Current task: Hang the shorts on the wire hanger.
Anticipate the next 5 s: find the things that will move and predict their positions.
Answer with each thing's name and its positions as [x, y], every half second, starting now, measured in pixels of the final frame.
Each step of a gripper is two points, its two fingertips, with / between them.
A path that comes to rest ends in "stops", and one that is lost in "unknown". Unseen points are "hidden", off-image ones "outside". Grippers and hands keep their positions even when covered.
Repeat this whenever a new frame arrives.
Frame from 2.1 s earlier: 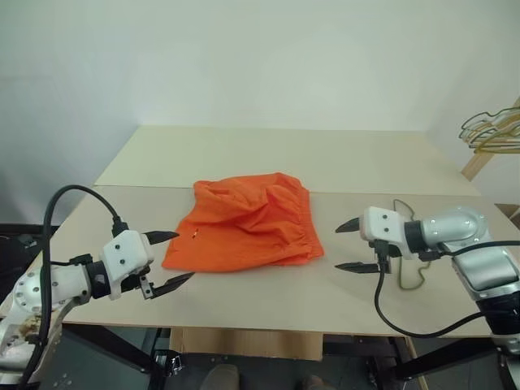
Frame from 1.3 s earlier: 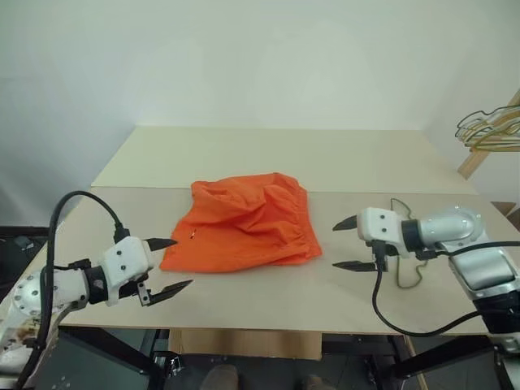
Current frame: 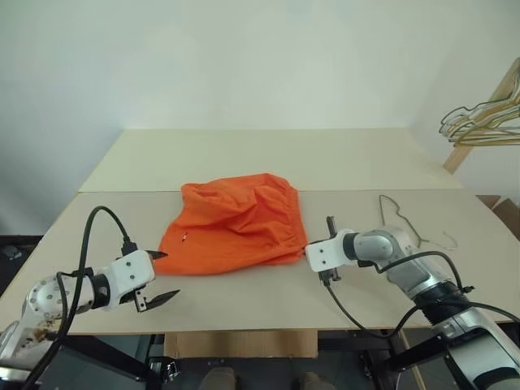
orange shorts: [236, 227] [236, 227] [235, 227] [226, 167] [219, 85] [220, 168] [228, 238] [230, 251] [231, 262] stops
green wire hanger: [404, 239] [402, 238] [401, 237] [396, 234] [393, 231] [384, 229] [379, 231] [380, 231] [383, 231] [384, 230] [380, 231]
left gripper: [168, 254]/[180, 290] [167, 253]/[173, 274] [168, 263]/[171, 266] [131, 172]/[134, 175] [94, 47]/[97, 49] [128, 183]/[131, 186] [150, 304]/[154, 308] [143, 305]/[141, 331] [137, 289]/[137, 332] [152, 222]/[168, 267] [193, 224]/[205, 274]
right gripper: [303, 249]/[305, 253] [302, 249]/[304, 253] [300, 250]/[301, 254] [310, 168]/[310, 173] [325, 59]/[324, 63] [314, 171]/[313, 175] [311, 258]/[313, 262] [324, 264]/[335, 283] [334, 258]/[350, 283] [337, 215]/[340, 219] [345, 224]/[341, 229]

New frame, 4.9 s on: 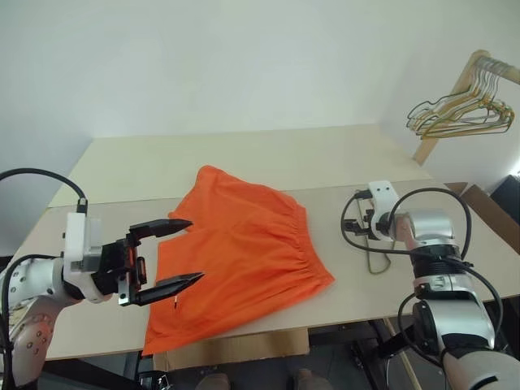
green wire hanger: [382, 232] [375, 230] [368, 229] [332, 170] [276, 141] [244, 150] [237, 155] [231, 156] [225, 154] [229, 145] [240, 148]
left gripper: [193, 223]/[205, 274] [192, 225]/[204, 275] [201, 227]/[214, 276] [207, 190]/[224, 209] [212, 167]/[229, 169] [213, 158]/[228, 158] [213, 152]/[221, 152] [210, 151]/[213, 153] [191, 150]/[194, 154] [195, 143]/[198, 147] [206, 145]/[208, 149]
right gripper: [344, 222]/[341, 227] [345, 234]/[341, 238] [350, 235]/[348, 237] [323, 193]/[320, 195] [283, 181]/[281, 183] [259, 194]/[258, 196] [261, 198]/[259, 204] [272, 200]/[267, 215] [306, 220]/[305, 233] [290, 225]/[292, 238] [278, 219]/[280, 231]

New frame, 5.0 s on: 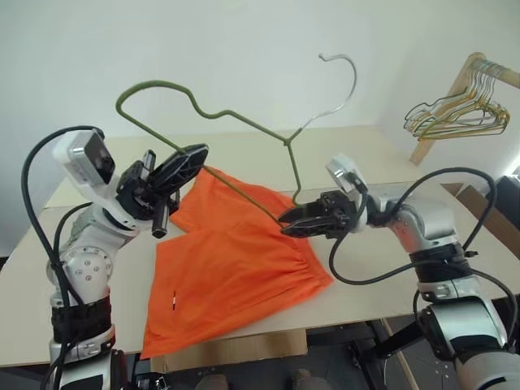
orange shorts: [229, 263] [227, 264] [226, 265] [226, 265] [223, 266] [222, 266] [222, 265] [223, 265] [229, 258] [235, 240] [220, 247]
green wire hanger: [240, 148] [244, 150] [249, 142] [325, 205] [353, 241] [351, 246] [333, 242] [315, 238] [312, 218] [301, 194] [269, 197]
left gripper: [206, 145]/[208, 149] [210, 147]/[213, 151] [219, 160]/[226, 177] [214, 231]/[223, 265] [220, 245]/[225, 285] [224, 250]/[227, 291] [224, 252]/[228, 294] [225, 254]/[228, 296] [227, 253]/[231, 294] [224, 229]/[229, 271] [200, 132]/[209, 178]
right gripper: [278, 219]/[280, 231] [276, 224]/[276, 227] [275, 220]/[275, 223] [337, 255]/[338, 258] [365, 281]/[366, 284] [361, 282]/[362, 285] [345, 277]/[346, 280] [328, 273]/[329, 275] [318, 249]/[318, 252] [310, 230]/[311, 233] [296, 231]/[297, 233]

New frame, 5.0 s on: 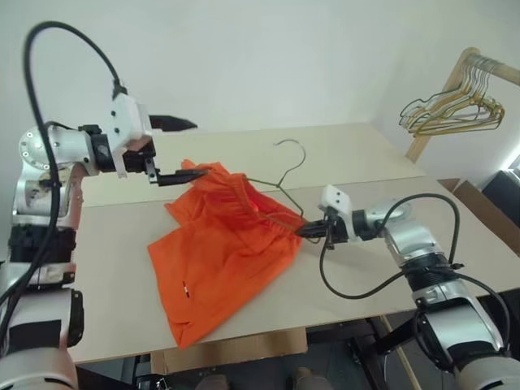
orange shorts: [219, 248] [215, 256] [215, 258] [214, 258] [214, 254] [214, 241] [213, 241] [216, 242] [226, 244] [235, 241] [245, 239]
green wire hanger: [266, 197] [248, 208] [244, 209] [241, 208] [241, 197] [243, 169] [241, 170] [239, 172] [234, 181] [231, 182] [230, 186]
left gripper: [198, 126]/[208, 171] [205, 174]/[200, 210] [209, 194]/[206, 221] [207, 201]/[207, 213] [207, 195]/[209, 199] [207, 168]/[209, 172] [204, 169]/[206, 172] [202, 170]/[204, 173] [198, 177]/[200, 180] [194, 179]/[196, 182] [190, 183]/[192, 186]
right gripper: [295, 231]/[296, 233] [282, 237]/[284, 239] [280, 238]/[282, 240] [280, 232]/[280, 235] [293, 220]/[287, 230] [318, 208]/[306, 223] [290, 226]/[283, 237] [279, 229]/[279, 233] [291, 221]/[292, 224] [301, 216]/[301, 220] [306, 206]/[307, 210]

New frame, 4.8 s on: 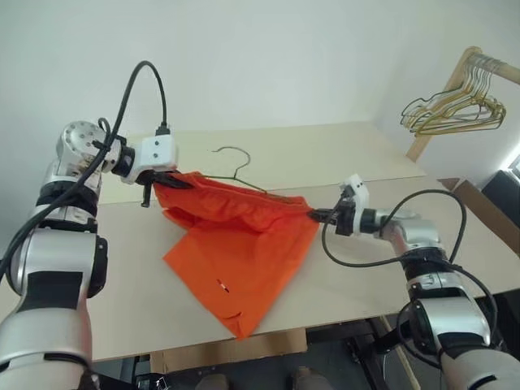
orange shorts: [242, 240] [248, 237] [250, 231] [253, 227] [255, 232] [262, 237] [264, 239] [266, 239] [299, 229] [351, 214] [405, 195]
green wire hanger: [230, 185] [230, 188] [239, 182] [247, 177] [249, 182] [255, 186] [257, 184] [263, 182] [318, 167] [409, 155] [493, 139]
left gripper: [192, 184]/[193, 188] [188, 180]/[189, 184] [197, 181]/[199, 184] [206, 177]/[207, 180] [207, 182]/[209, 184] [213, 185]/[214, 188] [214, 184]/[216, 187] [214, 159]/[220, 186] [211, 131]/[223, 168] [218, 122]/[235, 161] [227, 132]/[246, 169]
right gripper: [307, 212]/[308, 215] [305, 200]/[306, 203] [298, 183]/[298, 187] [294, 179]/[293, 184] [291, 183]/[289, 197] [289, 185]/[285, 203] [287, 193]/[284, 201] [293, 196]/[291, 201] [339, 191]/[337, 196] [399, 175]/[397, 179] [454, 146]/[451, 150]

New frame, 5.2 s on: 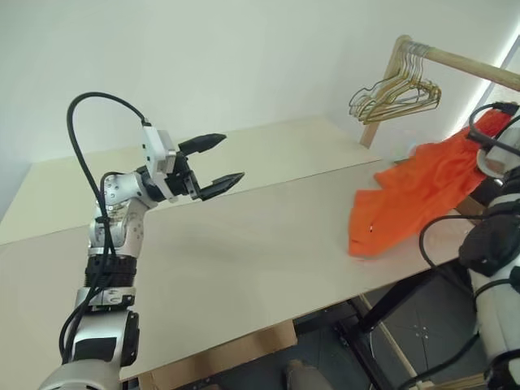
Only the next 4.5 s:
orange shorts: [422, 187] [439, 193] [437, 191] [437, 192] [440, 193] [442, 195] [444, 197] [446, 198] [448, 199] [447, 211]
left gripper: [227, 136]/[245, 173] [226, 141]/[245, 177] [232, 149]/[248, 188] [234, 154]/[250, 192] [235, 159]/[251, 197] [238, 162]/[253, 200] [242, 164]/[256, 203] [245, 167]/[258, 207] [242, 158]/[254, 200] [241, 157]/[253, 200]
right gripper: [470, 132]/[468, 136] [483, 141]/[481, 144] [490, 132]/[487, 135] [492, 132]/[489, 135] [496, 132]/[493, 135] [504, 133]/[502, 137] [513, 135]/[510, 138] [517, 136]/[514, 139] [514, 139]/[512, 143] [517, 137]/[501, 166]

